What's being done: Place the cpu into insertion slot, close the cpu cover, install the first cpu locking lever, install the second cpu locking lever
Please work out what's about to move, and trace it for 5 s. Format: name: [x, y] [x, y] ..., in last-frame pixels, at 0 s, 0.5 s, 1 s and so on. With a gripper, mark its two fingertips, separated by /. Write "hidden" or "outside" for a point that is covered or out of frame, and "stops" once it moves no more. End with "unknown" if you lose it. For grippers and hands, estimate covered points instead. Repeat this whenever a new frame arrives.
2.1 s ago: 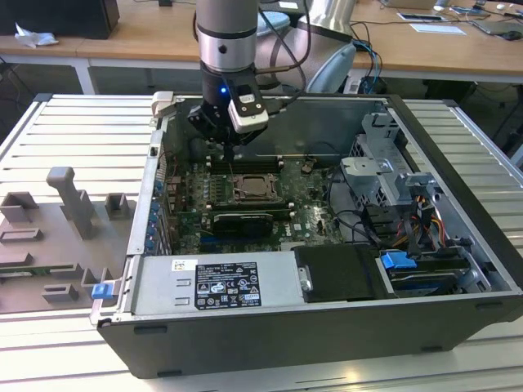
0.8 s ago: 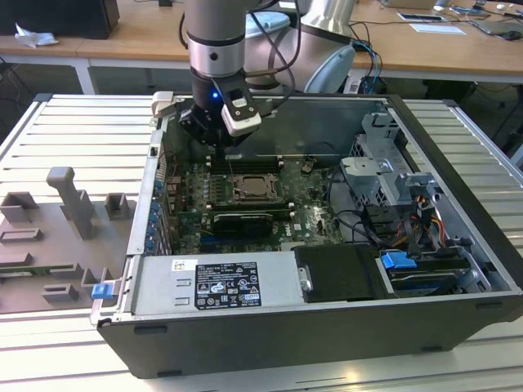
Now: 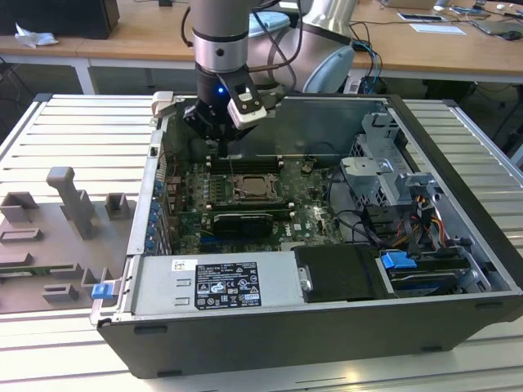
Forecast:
first metal CPU locking lever: [231, 168] [239, 167] [250, 167] stops
gripper: [221, 156]/[221, 156] [231, 157]/[231, 157] [241, 157]/[240, 157] [243, 159]/[243, 159] [246, 162]/[246, 162] [248, 163]/[247, 163] [249, 163]/[249, 163] [251, 164]/[251, 164] [253, 164]/[253, 164] [256, 165]/[255, 165] [259, 166]/[259, 166]

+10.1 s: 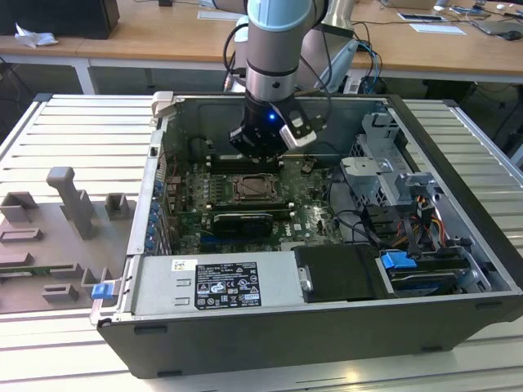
gripper: [261, 170]/[261, 170] [261, 171]/[261, 171] [261, 173]/[261, 173] [261, 173]/[261, 173] [262, 174]/[261, 174] [262, 172]/[262, 172] [263, 165]/[262, 165] [263, 168]/[262, 168] [263, 174]/[263, 174] [263, 184]/[263, 185] [264, 192]/[263, 192]

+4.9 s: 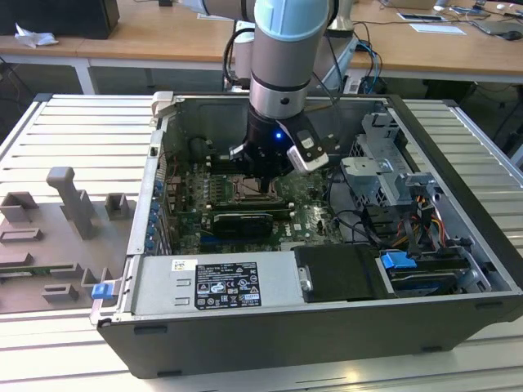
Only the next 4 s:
second metal CPU locking lever: [255, 190] [254, 194] [253, 196] [253, 197] [253, 198] [253, 200] stops
gripper: [264, 191]/[263, 191] [250, 194]/[250, 194] [246, 196]/[246, 196] [242, 195]/[242, 195] [239, 196]/[239, 196] [238, 199]/[238, 199] [237, 201]/[237, 201] stops

